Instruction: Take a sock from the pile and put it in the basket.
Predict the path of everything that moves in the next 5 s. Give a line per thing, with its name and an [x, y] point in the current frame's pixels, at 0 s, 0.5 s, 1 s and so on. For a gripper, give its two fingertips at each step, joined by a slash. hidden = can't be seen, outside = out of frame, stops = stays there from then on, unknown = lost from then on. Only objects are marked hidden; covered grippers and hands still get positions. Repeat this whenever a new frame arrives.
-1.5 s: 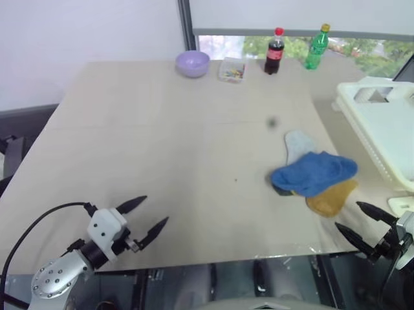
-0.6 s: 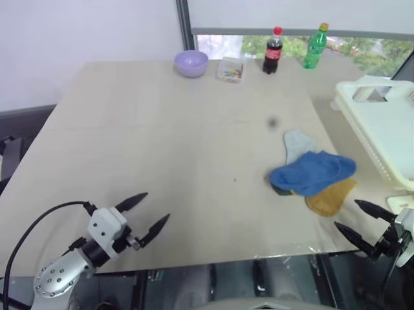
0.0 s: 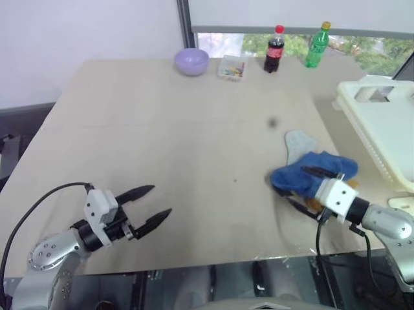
blue sock: [306, 172] [305, 170] [304, 169] [271, 169] [230, 170] [195, 179] stops
blue sock: [324, 173] [323, 172] [323, 172] [320, 171] [317, 170] [319, 171] [317, 170] stops
left gripper: [155, 186]/[172, 209] [161, 185]/[175, 213] [167, 185]/[177, 218] [167, 181]/[177, 214] [167, 178]/[177, 210] [155, 168]/[166, 199] [162, 169]/[171, 200] [166, 169]/[173, 201] [169, 170]/[176, 202] stops
right gripper: [285, 197]/[301, 167] [287, 191]/[296, 174] [289, 185]/[292, 180] [255, 180]/[258, 176] [212, 174]/[215, 170] [199, 177]/[211, 158] [282, 196]/[297, 180] [291, 195]/[300, 182] [300, 193]/[304, 184] [302, 191]/[306, 183] [299, 187]/[302, 182]

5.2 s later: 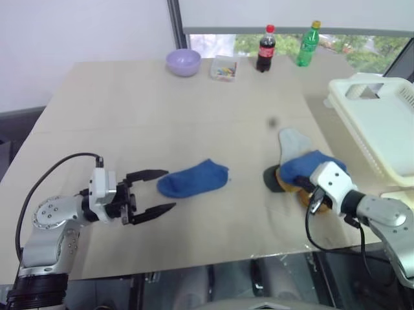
blue sock: [312, 169] [265, 153] [217, 138] [219, 138] [217, 138] [218, 138] [218, 137] [214, 128] [206, 142] [197, 162] [190, 178]
left gripper: [169, 172]/[176, 203] [168, 170]/[175, 201] [166, 167]/[175, 198] [172, 138]/[184, 164] [183, 121]/[198, 139] [187, 124]/[202, 140] [195, 135]/[202, 142] [193, 130]/[197, 133] [184, 146]/[189, 148] [175, 167]/[180, 169] [168, 186]/[174, 187]
right gripper: [293, 181]/[296, 177] [243, 157]/[247, 153] [193, 133]/[198, 129] [221, 138]/[232, 131] [242, 146]/[255, 139] [242, 145]/[252, 141] [241, 144]/[246, 140] [238, 134]/[241, 130] [231, 146]/[234, 142] [223, 166]/[227, 160] [213, 184]/[226, 172]

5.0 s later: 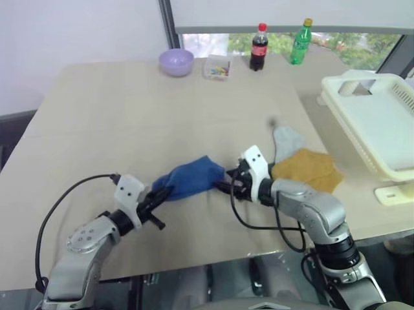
blue sock: [189, 182] [188, 181] [189, 179] [193, 177] [195, 176] [197, 176] [198, 175] [200, 174] [204, 172] [211, 170] [213, 171]
blue sock: [190, 178] [189, 176] [190, 175] [193, 174] [195, 173] [197, 174] [198, 172] [200, 171] [204, 169] [212, 168] [214, 168]
left gripper: [168, 186]/[174, 187] [165, 178]/[179, 190] [167, 171]/[184, 190] [168, 164]/[183, 185] [146, 159]/[165, 175] [166, 181]/[180, 184] [171, 169]/[179, 173] [176, 156]/[178, 162] [188, 145]/[186, 152] [206, 143]/[204, 149] [213, 145]/[211, 151]
right gripper: [213, 184]/[226, 172] [202, 178]/[209, 158] [198, 177]/[201, 153] [204, 185]/[207, 161] [205, 184]/[209, 160] [207, 185]/[211, 161] [207, 184]/[211, 161] [207, 184]/[211, 161] [207, 184]/[211, 161] [208, 184]/[212, 161] [211, 187]/[214, 160]

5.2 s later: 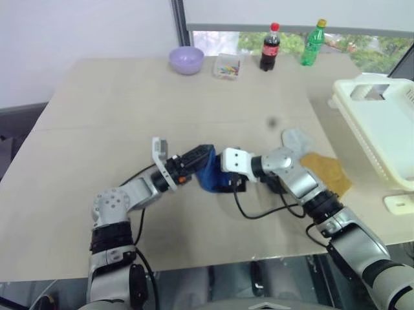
blue sock: [214, 171] [212, 170] [213, 167] [215, 167] [218, 168] [222, 170] [223, 171] [224, 171] [224, 170] [236, 156] [281, 142]
blue sock: [214, 169] [212, 167] [213, 166] [215, 165] [218, 167] [222, 169] [224, 170] [224, 170] [224, 169] [236, 155] [281, 141]
left gripper: [213, 145]/[211, 150] [213, 152]/[214, 159] [195, 135]/[201, 143] [202, 134]/[198, 149] [217, 137]/[208, 154] [229, 139]/[218, 158] [233, 137]/[221, 157] [235, 137]/[223, 156] [223, 139]/[223, 149] [221, 151]/[229, 170] [238, 151]/[247, 181]
right gripper: [213, 189]/[215, 158] [213, 189]/[215, 157] [227, 185]/[230, 157] [227, 185]/[231, 157] [230, 187]/[234, 160] [236, 189]/[241, 163] [236, 185]/[243, 166] [230, 177]/[236, 170] [228, 172]/[233, 170] [240, 159]/[244, 157] [284, 146]/[287, 144]

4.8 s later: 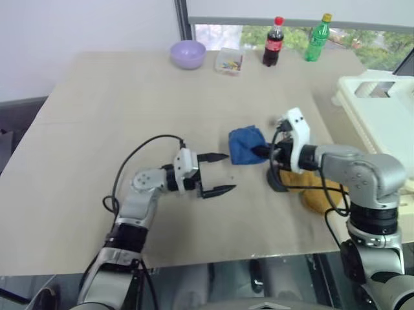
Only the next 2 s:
blue sock: [248, 146] [330, 136] [399, 127] [398, 131] [399, 135]
blue sock: [248, 145] [330, 135] [399, 126] [398, 130] [399, 134]
left gripper: [229, 156]/[237, 186] [252, 143]/[263, 173] [268, 132]/[283, 163] [233, 144]/[248, 170] [201, 158]/[217, 180]
right gripper: [250, 150]/[254, 148] [333, 141]/[337, 139] [404, 131]/[408, 129] [353, 141]/[369, 131] [309, 166]/[331, 150]

